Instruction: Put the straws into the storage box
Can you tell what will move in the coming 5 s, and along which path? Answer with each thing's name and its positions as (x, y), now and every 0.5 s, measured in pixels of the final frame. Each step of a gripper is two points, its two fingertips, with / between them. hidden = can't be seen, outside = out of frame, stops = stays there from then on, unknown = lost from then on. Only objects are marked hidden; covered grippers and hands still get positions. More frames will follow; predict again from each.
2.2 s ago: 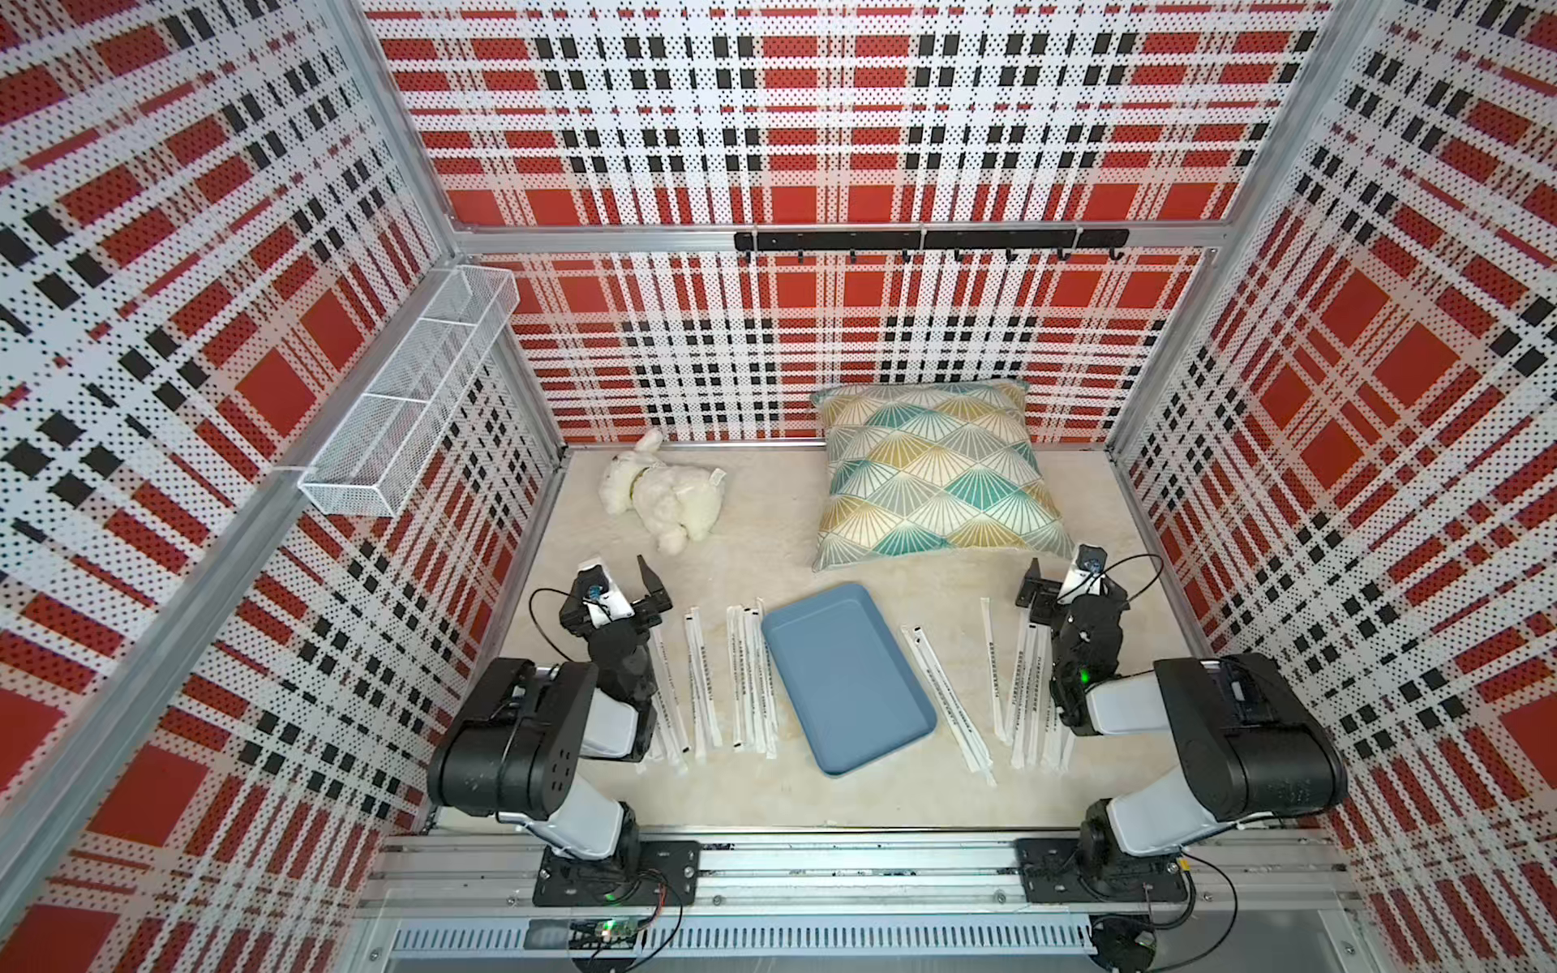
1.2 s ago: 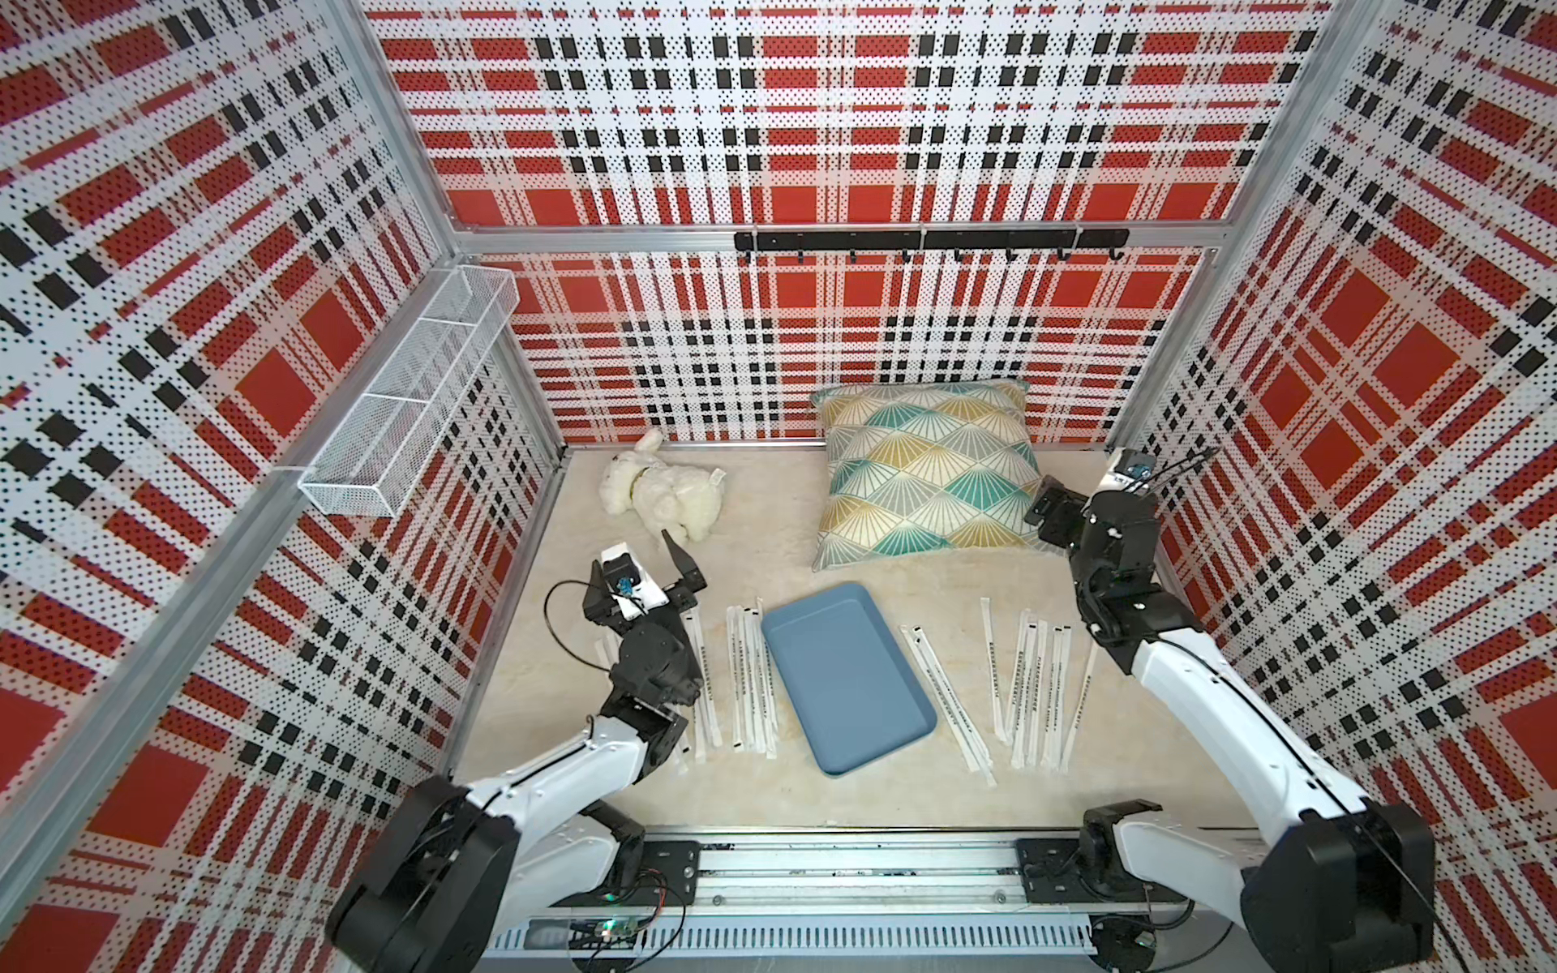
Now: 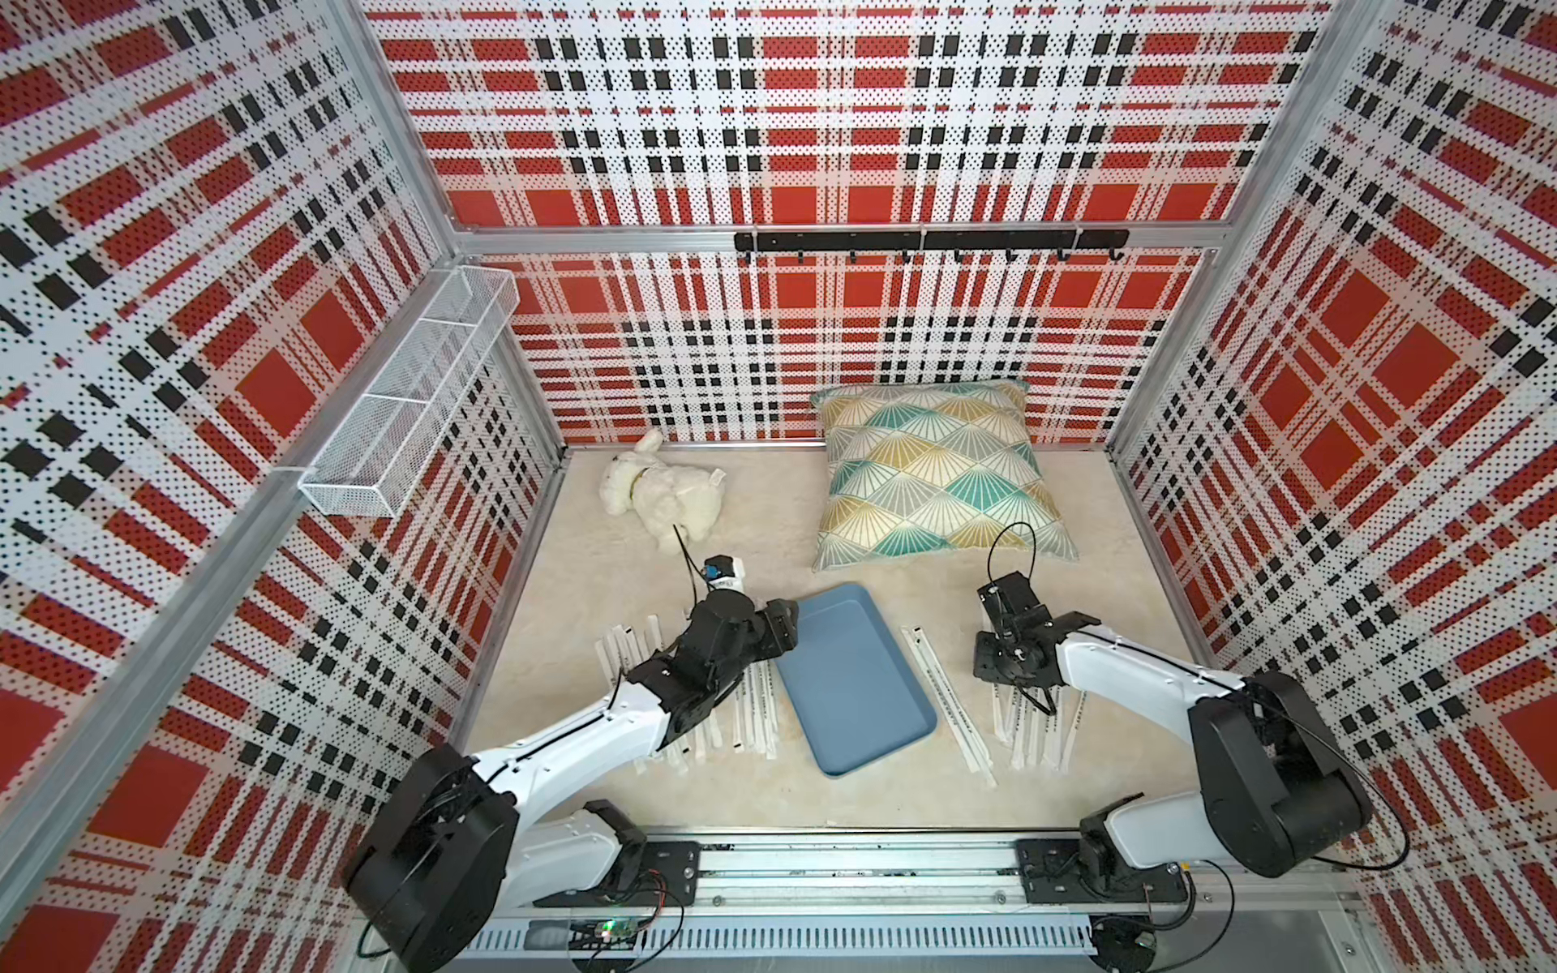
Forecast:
white paper-wrapped straw: (993, 669) (989, 668) (963, 657) (847, 654) (840, 654) (832, 658) (819, 676) (805, 694) stops
robot's left gripper: (757, 617)/(796, 606) (753, 629)/(786, 618) (752, 632)/(784, 621) (754, 638)/(786, 625) (750, 639)/(781, 625) (745, 643)/(774, 628) (705, 635)/(733, 619) (732, 638)/(760, 625) (781, 621)/(817, 618) (789, 634)/(825, 631) (786, 635)/(823, 631)
robot's right gripper: (987, 664)/(1001, 666) (988, 665)/(991, 666) (964, 654)/(967, 655) (845, 653)/(847, 653) (833, 654)/(835, 653) (826, 663)/(828, 662) (807, 697)/(810, 697) (800, 690)/(814, 687) (947, 681)/(962, 682) (938, 703)/(949, 702) (946, 700)/(950, 700)

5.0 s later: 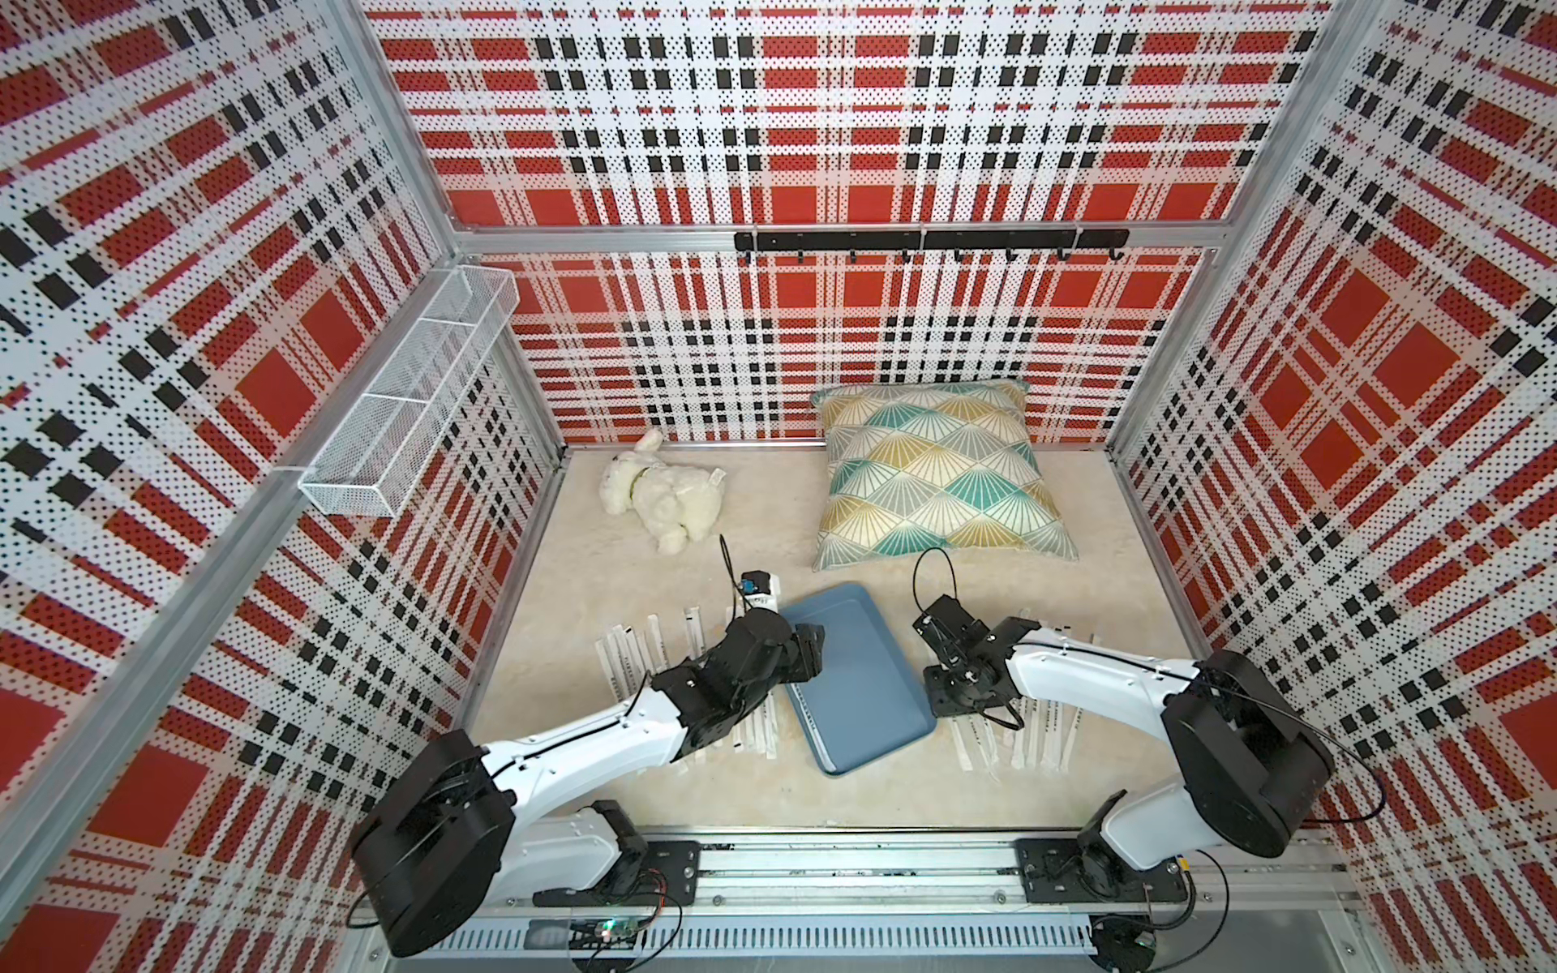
white paper-wrapped straw: (946, 698) (876, 668) (815, 689) stops
white paper-wrapped straw: (966, 703) (966, 703) (966, 703) (966, 703) (966, 703) (966, 703) (966, 703) (963, 710) (909, 695) (840, 680) (820, 696)
robot's left gripper: (786, 635)/(823, 631) (751, 633)/(784, 622) (741, 642)/(773, 630) (738, 642)/(770, 630) (778, 620)/(820, 616) (797, 627)/(849, 624) (764, 643)/(808, 633) (754, 650)/(797, 638) (735, 645)/(776, 630) (714, 652)/(751, 634) (690, 655)/(723, 635)
robot's right gripper: (946, 700)/(950, 700) (862, 666)/(865, 665) (812, 704)/(815, 703) (808, 704)/(821, 702) (894, 643)/(925, 644) (951, 648)/(992, 657) (965, 678)/(982, 679) (954, 688)/(963, 688) (911, 657)/(914, 656) (821, 673)/(824, 672) (806, 684)/(815, 682)

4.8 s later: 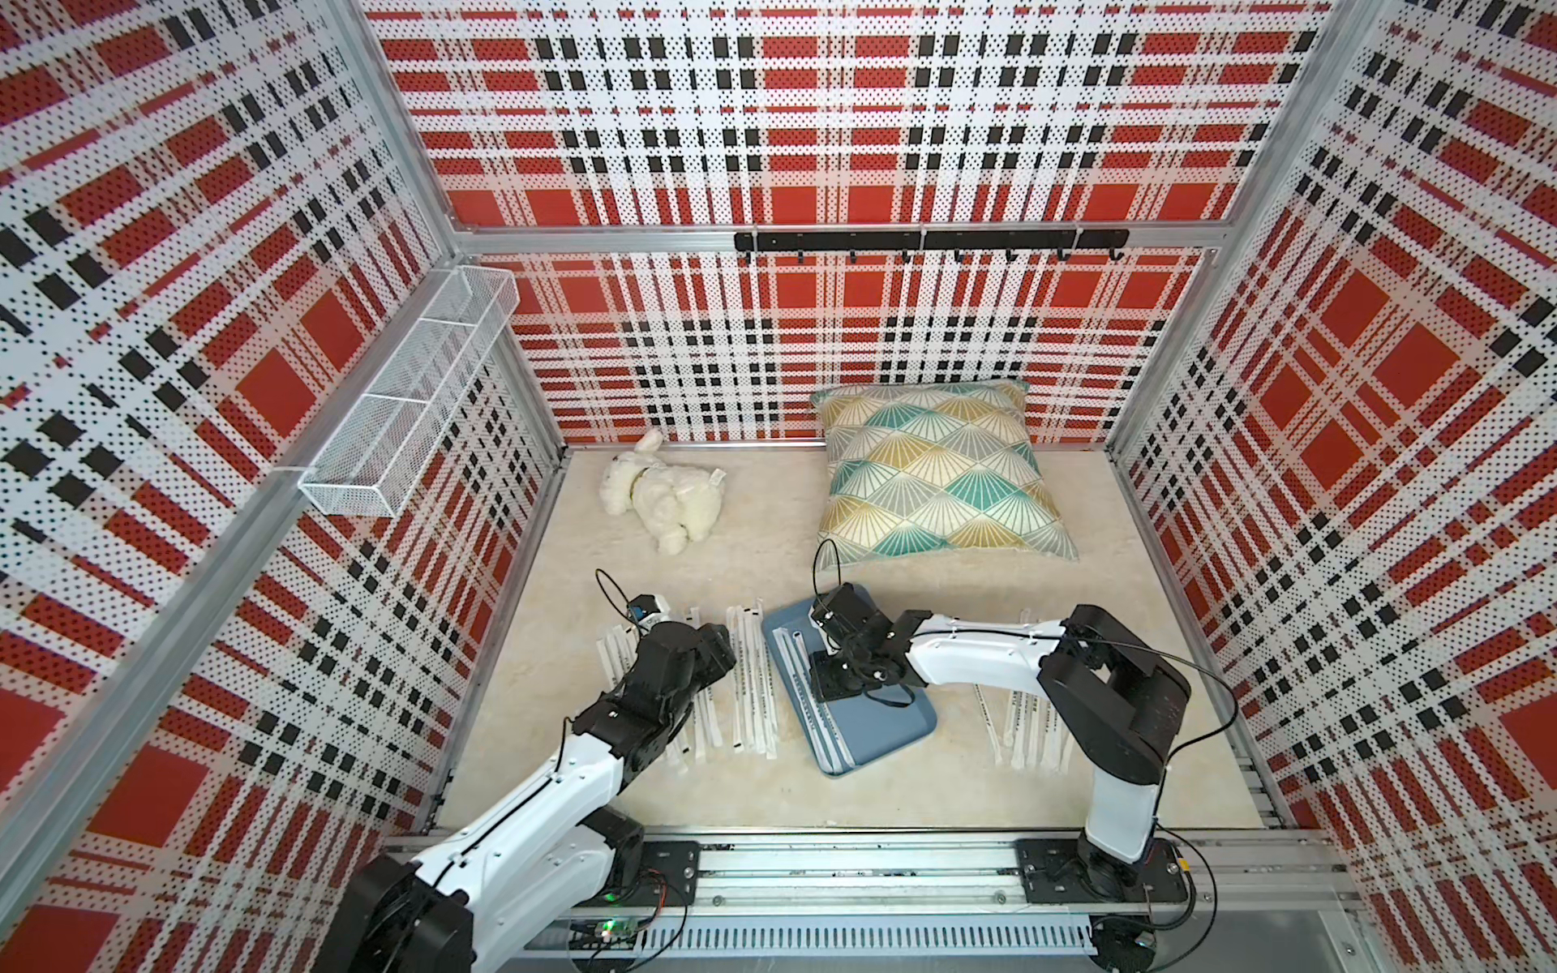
white paper-wrapped straw: (705, 676) (705, 676) (705, 676) (705, 676) (712, 668) (750, 631) (827, 675) (832, 688) stops
robot's left gripper: (692, 651)/(726, 630) (676, 645)/(696, 633) (701, 653)/(714, 648) (698, 662)/(711, 658) (706, 658)/(708, 657) (758, 617)/(760, 616) (822, 657)/(824, 656) (821, 676)/(823, 675) (822, 671)/(831, 665) (812, 651)/(832, 639) (702, 648)/(724, 631)
robot's right gripper: (812, 687)/(817, 686) (803, 662)/(819, 659) (814, 657)/(829, 655) (816, 657)/(830, 654) (820, 657)/(835, 654) (844, 629)/(858, 629) (882, 617)/(896, 618) (885, 622)/(899, 623) (891, 627)/(906, 629) (899, 635)/(914, 635) (845, 678)/(859, 676)

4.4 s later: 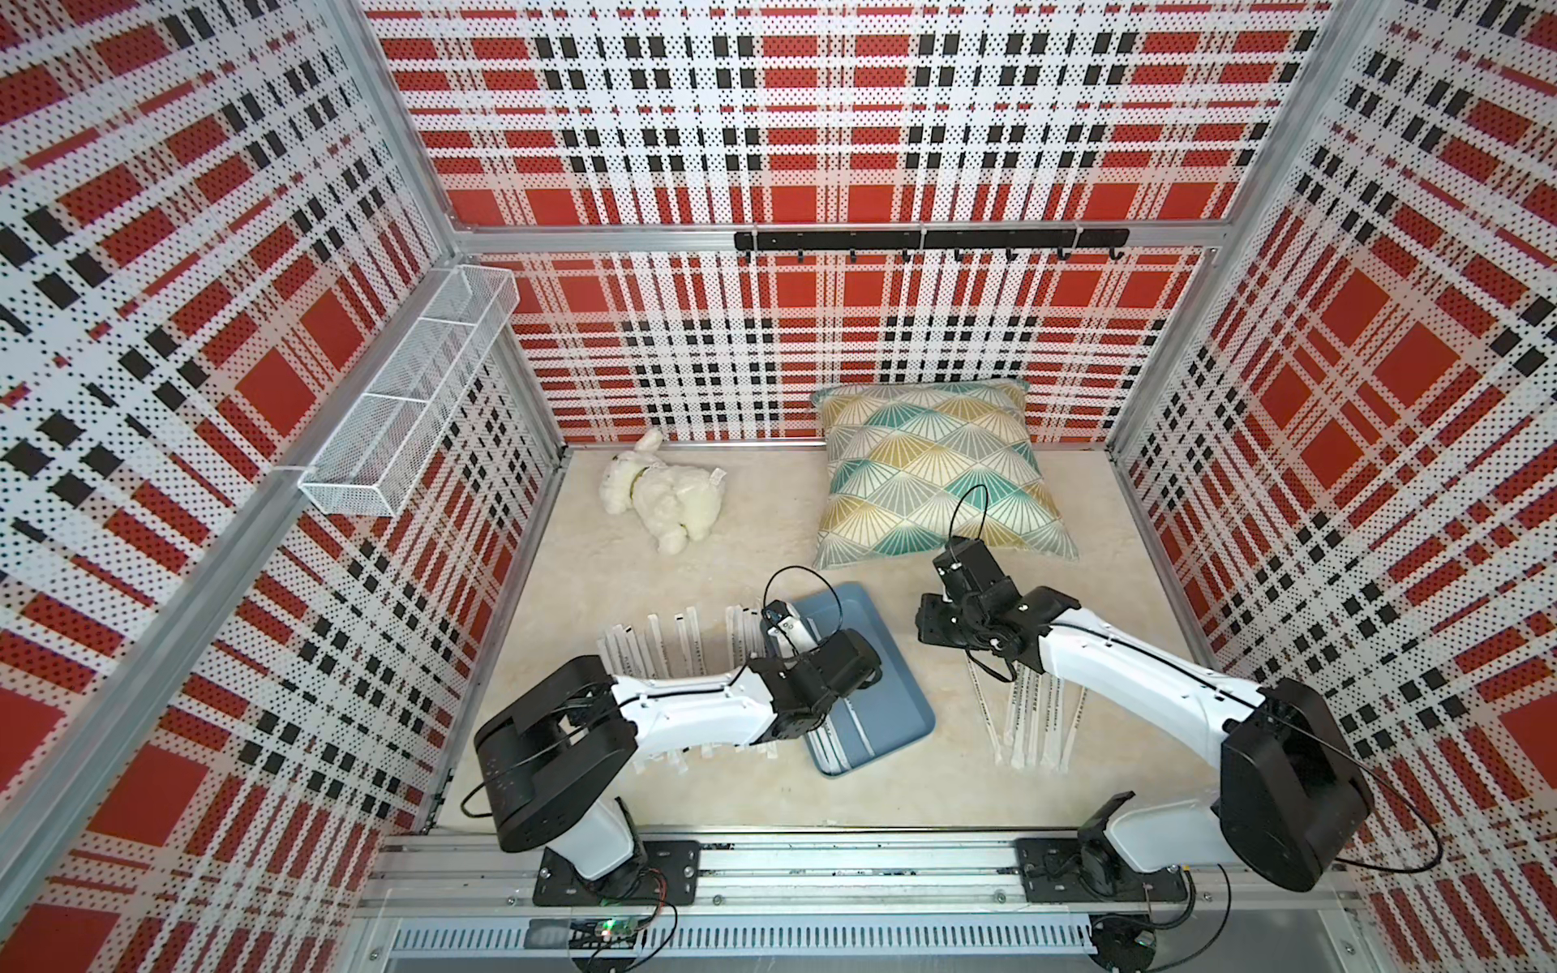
white paper-wrapped straw: (980, 691) (980, 691) (980, 691) (980, 691) (980, 691) (979, 689) (947, 681) (832, 659) (832, 686) stops
robot's left gripper: (822, 661)/(837, 651) (711, 632)/(734, 614) (713, 646)/(734, 631) (718, 646)/(738, 632) (737, 622)/(772, 610) (826, 652)/(864, 652) (764, 628)/(796, 619) (713, 627)/(741, 611) (713, 632)/(740, 617) (717, 630)/(744, 615) (851, 650)/(890, 655)
robot's right gripper: (914, 622)/(930, 624) (855, 671)/(869, 669) (829, 684)/(843, 681) (812, 688)/(824, 686) (919, 628)/(934, 629) (969, 681)/(985, 682) (941, 657)/(945, 657) (824, 655)/(828, 654) (826, 678)/(831, 676) (836, 665)/(850, 662) (997, 657)/(1015, 662)

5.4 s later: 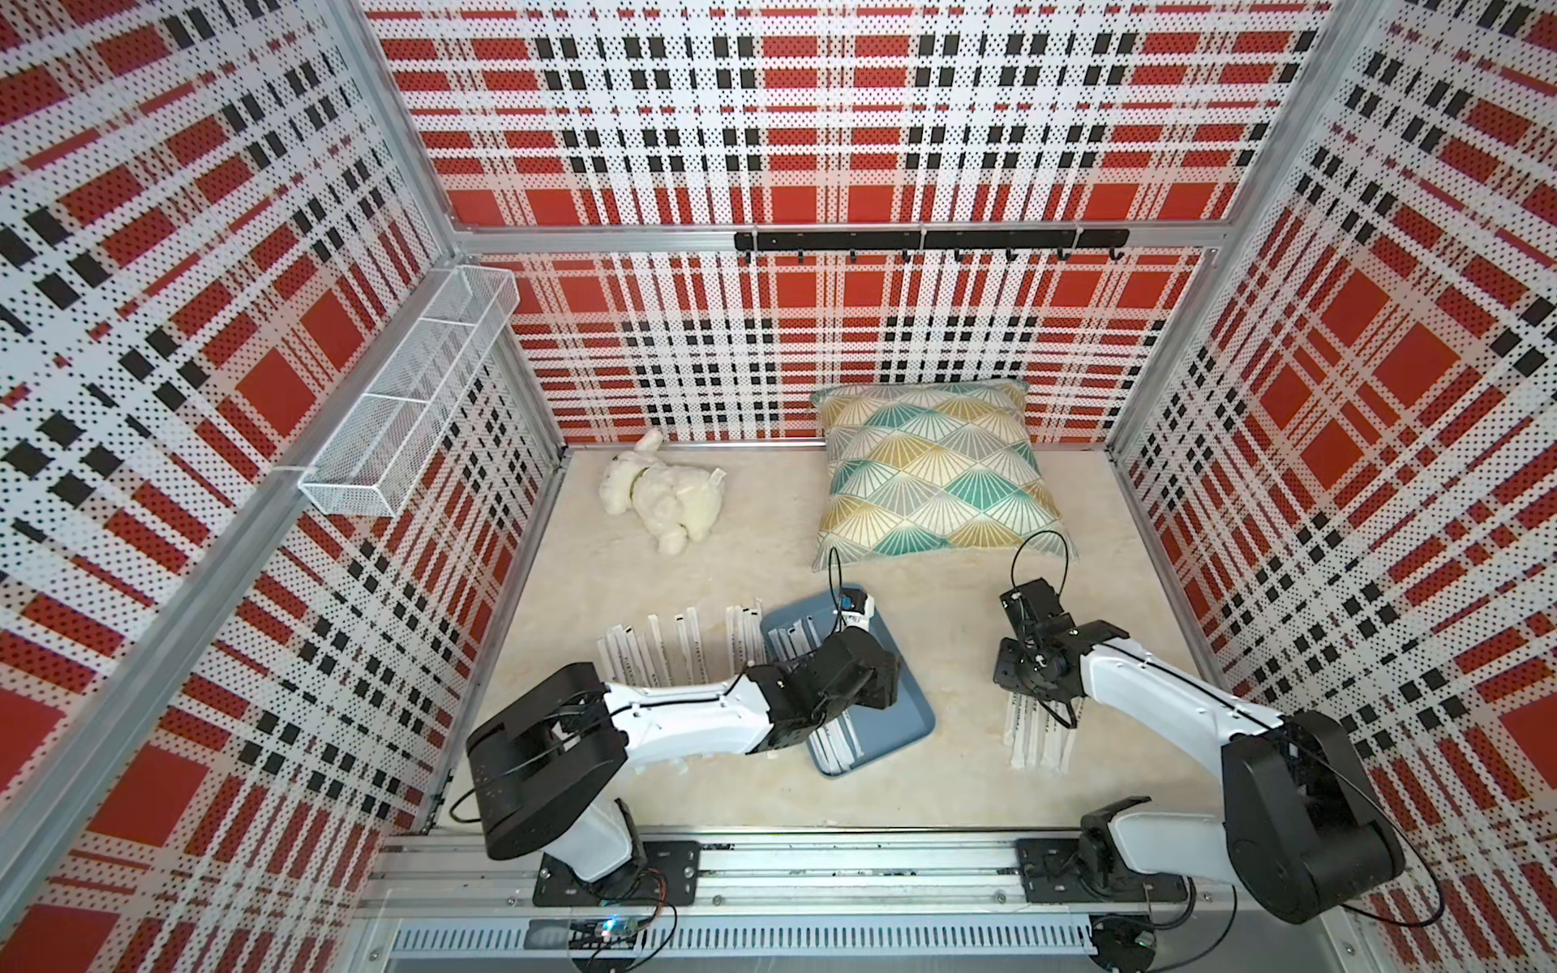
white paper-wrapped straw: (1017, 676) (1013, 676) (981, 667) (864, 664) (835, 674) stops
white paper-wrapped straw: (1024, 696) (1024, 696) (1024, 696) (1024, 696) (1024, 696) (1024, 696) (1024, 696) (1023, 694) (1014, 692) (936, 677) (851, 667)
robot's left gripper: (865, 656)/(901, 661) (854, 653)/(889, 657) (824, 635)/(858, 635) (724, 623)/(755, 610) (725, 635)/(755, 622) (729, 635)/(759, 623) (786, 611)/(819, 605) (898, 663)/(934, 673) (891, 656)/(927, 665) (831, 638)/(866, 641) (763, 636)/(796, 628)
robot's right gripper: (1011, 675)/(1024, 679) (1005, 675)/(1019, 679) (985, 675)/(992, 676) (849, 659)/(855, 657) (834, 680)/(841, 678) (832, 683)/(843, 678) (914, 646)/(930, 646) (1018, 695)/(1032, 699) (1012, 694)/(1021, 696) (949, 676)/(955, 676) (849, 669)/(855, 667)

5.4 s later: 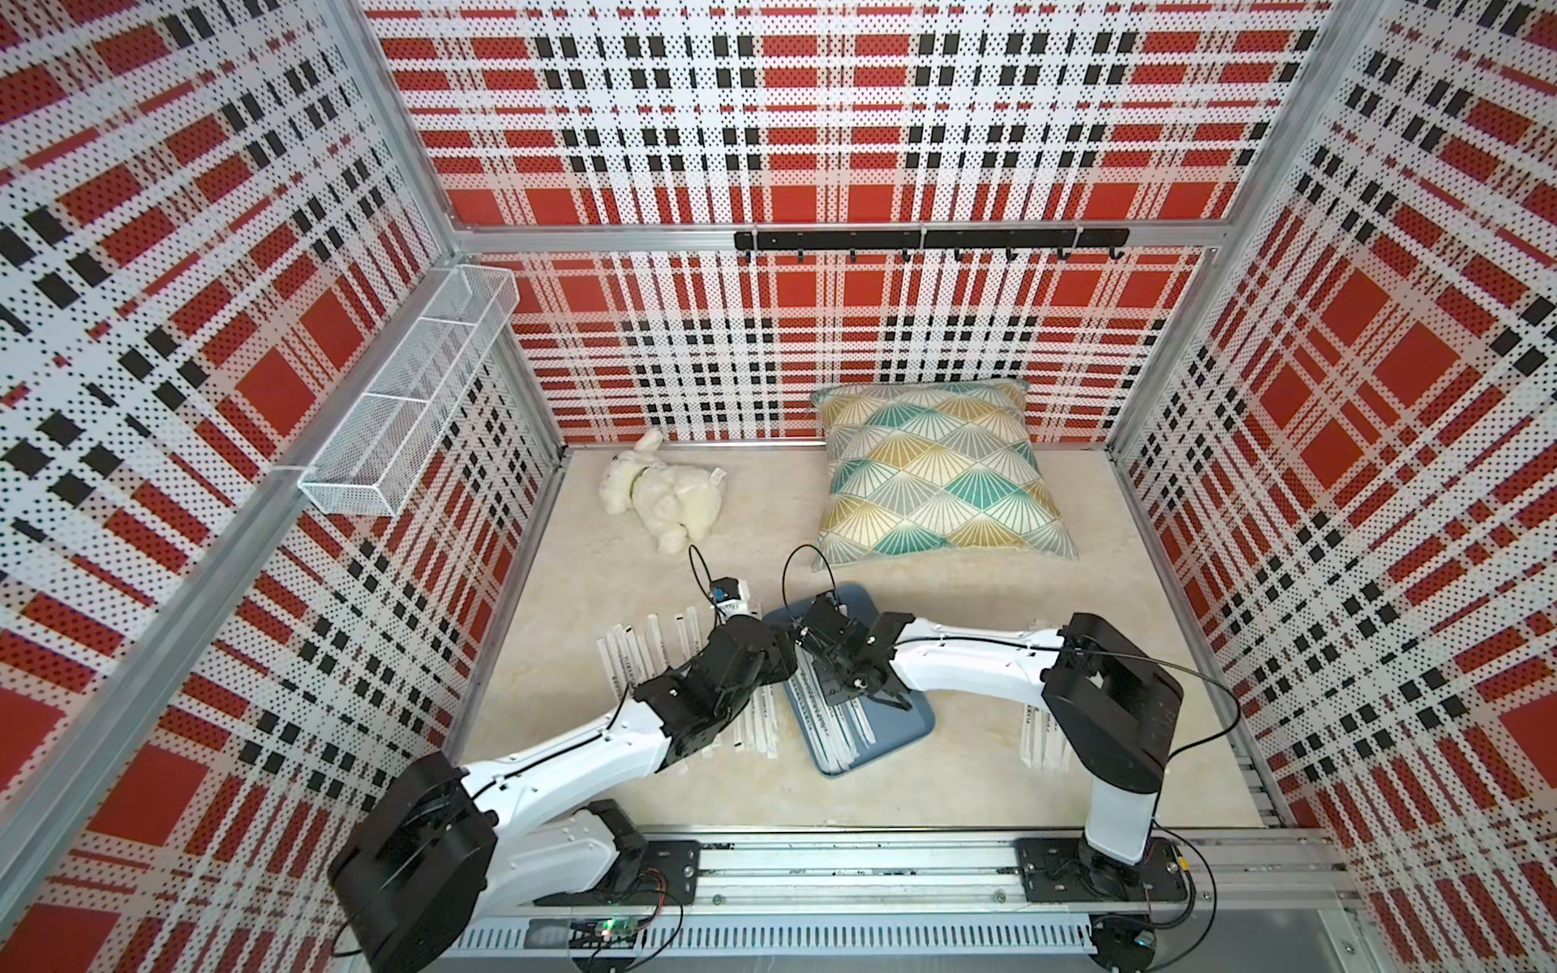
white paper-wrapped straw: (1032, 693) (1032, 693) (1032, 693) (1026, 689) (969, 670) (883, 659) (860, 675) stops
robot's left gripper: (760, 639)/(793, 631) (760, 638)/(793, 630) (851, 641)/(888, 645) (880, 659)/(916, 667) (824, 635)/(859, 636) (702, 611)/(734, 597) (702, 626)/(733, 612) (706, 627)/(734, 614) (739, 622)/(770, 614) (826, 645)/(860, 646) (828, 642)/(861, 641)
robot's right gripper: (839, 677)/(845, 675) (844, 677)/(856, 672) (1006, 677)/(1021, 681) (1018, 696)/(1033, 700) (990, 689)/(996, 690) (863, 671)/(868, 669) (858, 678)/(864, 676) (852, 682)/(863, 679) (912, 642)/(928, 642) (1039, 685)/(1059, 692) (1029, 688)/(1043, 693)

